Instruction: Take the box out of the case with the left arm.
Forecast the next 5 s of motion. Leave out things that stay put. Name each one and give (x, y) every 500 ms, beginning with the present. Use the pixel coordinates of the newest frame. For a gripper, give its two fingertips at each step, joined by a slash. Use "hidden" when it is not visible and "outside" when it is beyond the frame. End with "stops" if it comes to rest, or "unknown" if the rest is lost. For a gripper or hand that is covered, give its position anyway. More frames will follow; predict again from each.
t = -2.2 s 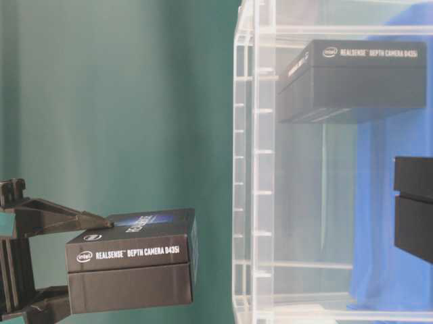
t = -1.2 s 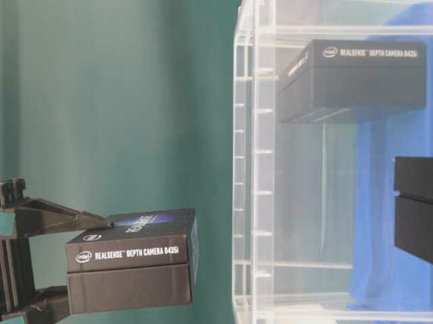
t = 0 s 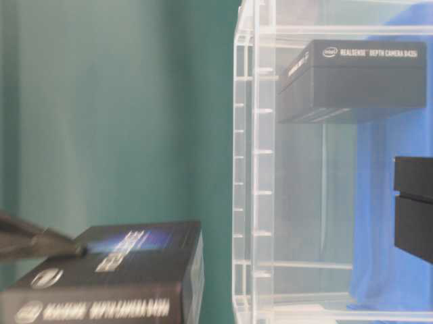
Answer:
black RealSense camera box: (110, 299) (132, 319) hidden hidden hidden hidden hidden hidden hidden hidden hidden
robot's left gripper: (87, 318)/(79, 250) outside outside outside outside outside outside outside outside outside outside

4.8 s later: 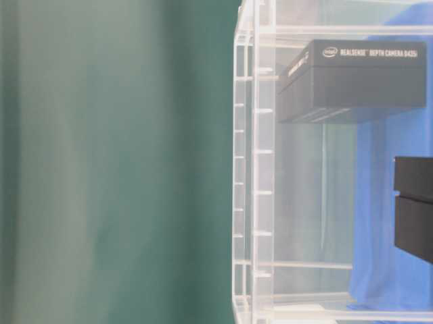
robot's left gripper: outside outside outside outside outside outside outside/(171, 291) (186, 230)/(175, 161) (214, 158)/(202, 87) (227, 129)/(218, 57) (230, 126)/(219, 55)

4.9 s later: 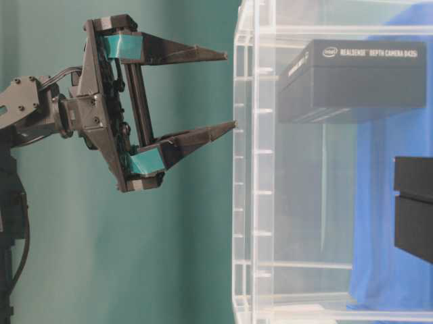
black RealSense camera box: (353, 82) (353, 82) (353, 82) (353, 82) (353, 82) (353, 82) (353, 82) (353, 82) (348, 82) (340, 82) (333, 82)
robot's left gripper: (230, 126)/(219, 55) (230, 126)/(220, 55) (231, 126)/(220, 55) (238, 126)/(227, 55) (249, 123)/(238, 53) (266, 127)/(257, 57) (290, 125)/(280, 55) (314, 124)/(305, 54) (337, 132)/(330, 62) (337, 122)/(331, 71) (319, 111)/(311, 59)

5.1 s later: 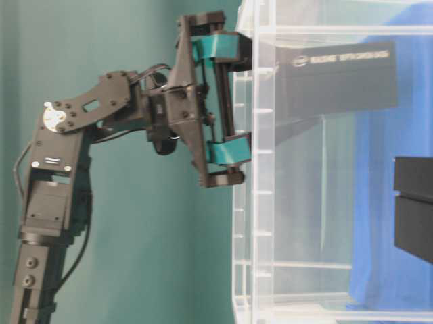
black RealSense camera box: (332, 82) (231, 80) (159, 83) (147, 89) (147, 89) (147, 89) (148, 89) (149, 90) (142, 80) (112, 43) (97, 34)
robot's left gripper: (309, 114)/(301, 62) (230, 115)/(221, 63) (157, 115)/(145, 61) (150, 118)/(138, 65) (150, 119)/(139, 66) (150, 119)/(139, 66) (150, 119)/(139, 67) (150, 120)/(139, 67) (146, 114)/(134, 56) (116, 95)/(97, 15) (68, 97)/outside

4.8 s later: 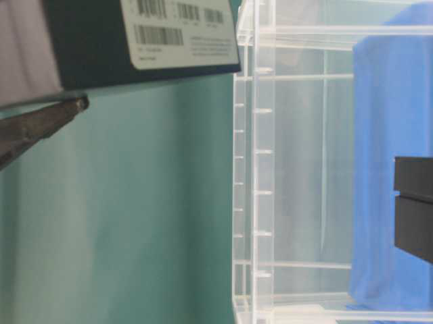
black RealSense camera box: (91, 24) (110, 53) (319, 33) (383, 44) (403, 67) (413, 55) (421, 46) stops
robot's left gripper: (75, 96)/outside (104, 116)/(82, 12) (314, 103)/(297, 1) (415, 92)/outside outside outside outside (372, 124)/outside (218, 107)/outside (221, 116)/outside (197, 279)/(169, 150)

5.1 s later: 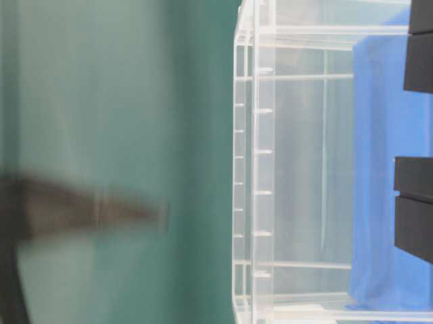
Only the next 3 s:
robot's left gripper: outside/(157, 200) outside outside outside outside outside outside

